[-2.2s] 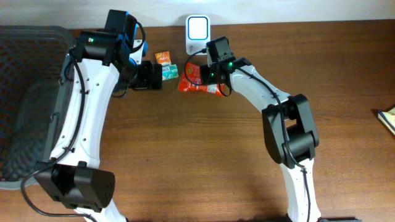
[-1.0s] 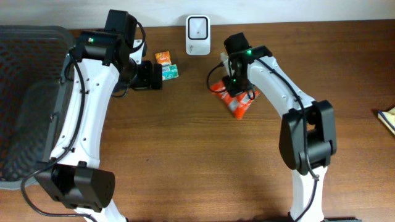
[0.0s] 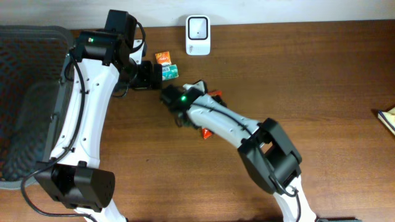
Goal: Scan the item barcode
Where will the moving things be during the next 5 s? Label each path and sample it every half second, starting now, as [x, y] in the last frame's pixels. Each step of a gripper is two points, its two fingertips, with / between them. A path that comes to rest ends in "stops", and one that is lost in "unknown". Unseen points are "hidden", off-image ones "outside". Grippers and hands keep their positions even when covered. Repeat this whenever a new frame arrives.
red snack bag: [207, 113] [212, 111] [219, 103] [235, 98] [250, 104] [249, 104] [246, 106] [245, 107] [240, 81] [223, 38] [201, 23]
robot's right gripper: [209, 113]/[225, 106] [188, 118]/[201, 108] [218, 106]/[219, 106] [235, 94]/[236, 95] [266, 90]/[272, 92] [253, 102]/[267, 105] [243, 106]/[260, 109] [231, 106]/[254, 105] [241, 101]/[247, 101] [218, 17]/[222, 18] [198, 24]/[202, 24]

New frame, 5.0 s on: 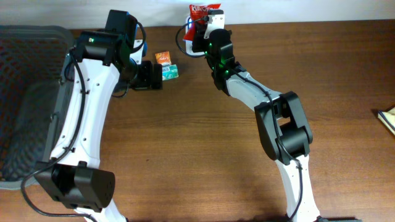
red snack bag: [201, 23] [278, 34] [384, 100] stops
green tissue pack: [167, 73] [167, 73] [167, 73] [167, 73] [167, 73] [168, 73] [170, 74] [174, 76] [182, 88] [186, 94] [196, 96]
robot's left gripper: [128, 87]/[160, 85] [128, 87]/[160, 85] [128, 87]/[160, 85] [128, 88]/[160, 85] [132, 80]/[164, 77] [153, 59]/[178, 67] [176, 85]/[177, 85] [161, 62]/[186, 58] [183, 76]/[183, 76] [194, 82]/[194, 82] [181, 90]/[181, 90]
robot's right gripper: [198, 24]/[202, 24] [300, 23]/[303, 24] outside outside stops

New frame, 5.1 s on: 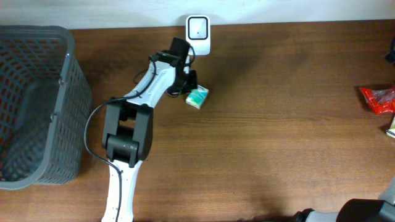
green tissue pack: [197, 97] [220, 113] [221, 114] [221, 113] [220, 111] [214, 100] [213, 81] [243, 47] hidden [199, 31] [201, 23]
robot's left gripper: [191, 90]/[191, 90] [180, 79]/[180, 78] [134, 81]/[161, 74] stops
robot's right gripper: [394, 45]/outside [394, 45]/outside [285, 74]/[303, 90] [225, 112]/[234, 128] [218, 114]/[220, 117] [217, 101]/[217, 100] [217, 90]/[217, 90] [245, 52]/[245, 52] [209, 29]/[210, 29] [211, 32]/[211, 32] [208, 22]/[208, 22]

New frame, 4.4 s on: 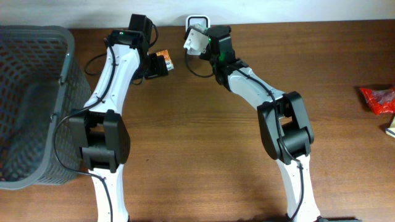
green tissue pack: [199, 33] [200, 23] [256, 49] [370, 105] [393, 117] stops
orange tissue pack: [165, 60] [165, 60] [165, 60] [165, 60] [165, 62] [165, 63] [165, 71] [173, 83] [195, 93] [202, 96] [202, 96]
robot's left gripper: [134, 81]/[162, 74] [134, 81]/[162, 74] [134, 81]/[162, 74] [134, 81]/[162, 74] [148, 63]/[172, 53] [155, 55]/[170, 53] [160, 67]/[174, 66] [180, 77]/[180, 77] [191, 61]/[221, 66] [131, 64]/[160, 59] [130, 67]/[159, 61]
robot's right gripper: [208, 33]/[208, 32] [209, 18]/[209, 17] [287, 13]/[288, 13] outside [379, 54]/outside [379, 54]/outside [379, 54]/outside [379, 54]/outside [379, 54]/outside [291, 68]/[313, 84] [205, 95]/[220, 103]

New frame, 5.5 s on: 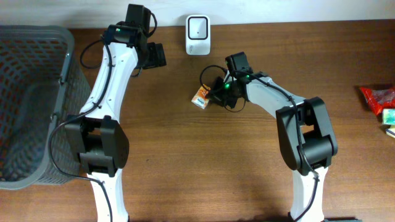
orange tissue pack: [202, 97] [217, 73] [217, 50] [217, 27] [238, 28] [291, 65] [344, 101] [375, 123] stops
robot's right gripper: [208, 96]/[211, 98] [224, 74]/[224, 74] [232, 51]/[232, 51] [205, 23]/[205, 22] [341, 34]/[342, 34] outside [335, 142]/[363, 170] [281, 131]/[311, 132] [274, 134]/[306, 130] stops

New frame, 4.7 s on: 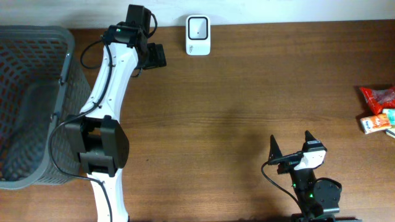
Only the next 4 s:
robot's left gripper: [130, 67]/[159, 62] [130, 67]/[159, 62] [130, 73]/[159, 67] [140, 105]/[170, 116] [125, 129]/[158, 140] [105, 141]/[138, 140] stops

